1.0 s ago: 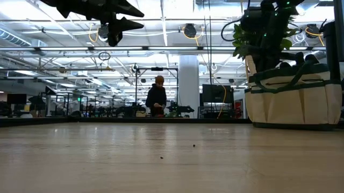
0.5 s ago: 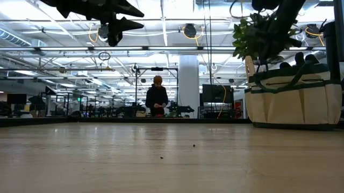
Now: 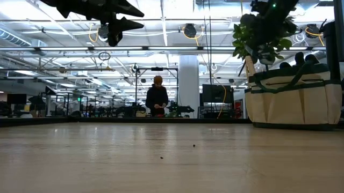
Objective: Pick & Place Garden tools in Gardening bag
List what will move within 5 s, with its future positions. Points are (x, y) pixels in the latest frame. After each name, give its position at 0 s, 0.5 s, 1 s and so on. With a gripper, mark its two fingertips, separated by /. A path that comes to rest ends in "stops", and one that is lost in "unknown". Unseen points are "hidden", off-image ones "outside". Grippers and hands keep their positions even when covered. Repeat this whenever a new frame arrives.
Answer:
robot's left gripper: (144, 26)/(143, 16) (143, 26)/(143, 16) (144, 26)/(143, 16) (144, 26)/(143, 16) (144, 26)/(143, 16) (140, 27)/(139, 17) (127, 15)/(125, 5) (111, 5)/outside (109, 12)/(107, 3) (98, 15)/(95, 7) (97, 31)/(94, 22)
robot's right gripper: (255, 50)/(257, 50) (255, 39)/(258, 38) (256, 45)/(259, 44) (260, 57)/(263, 55) (255, 60)/(263, 55) (250, 30)/(261, 29) (262, 14)/(262, 14) (281, 9)/(281, 10) (290, 16)/(290, 17) (300, 15)/(300, 15) (295, 25)/(294, 25)

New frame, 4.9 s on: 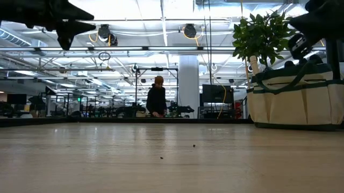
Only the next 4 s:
robot's left gripper: (97, 27)/(95, 18) (97, 31)/(94, 23) (94, 39)/(92, 33) (94, 43)/(91, 38) stops
robot's right gripper: (293, 26)/(292, 26) (326, 5)/(325, 5) (324, 36)/(324, 36) stops

